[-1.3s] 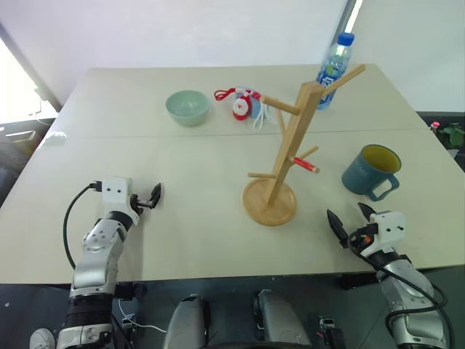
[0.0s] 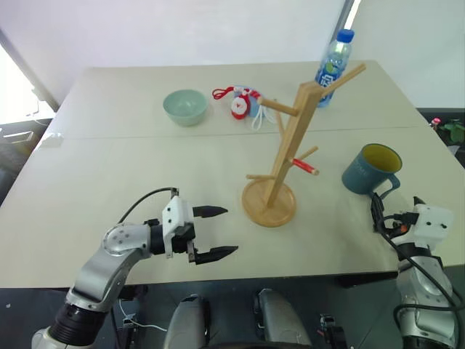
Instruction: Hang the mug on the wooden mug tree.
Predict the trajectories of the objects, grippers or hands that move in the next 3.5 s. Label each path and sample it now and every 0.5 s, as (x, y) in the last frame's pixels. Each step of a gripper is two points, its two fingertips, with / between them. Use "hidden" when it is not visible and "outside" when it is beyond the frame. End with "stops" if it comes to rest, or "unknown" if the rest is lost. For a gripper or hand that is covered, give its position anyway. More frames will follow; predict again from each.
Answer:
teal mug with yellow interior: (371, 171) (370, 174) (369, 177) (344, 191) (304, 212) (296, 200) (285, 194) (283, 190)
left gripper: (228, 211)/(238, 247) (232, 207)/(243, 243) (233, 205)/(245, 241) (226, 198)/(238, 233) (211, 188)/(225, 220) (215, 176)/(227, 208) (221, 161)/(232, 198) (218, 157)/(231, 192)
right gripper: (374, 193)/(415, 196) (383, 190)/(410, 190) (390, 186)/(403, 181) (367, 186)/(373, 180) (325, 190)/(328, 183) (321, 175)/(324, 166) (309, 170)/(312, 160) (308, 171)/(330, 142)

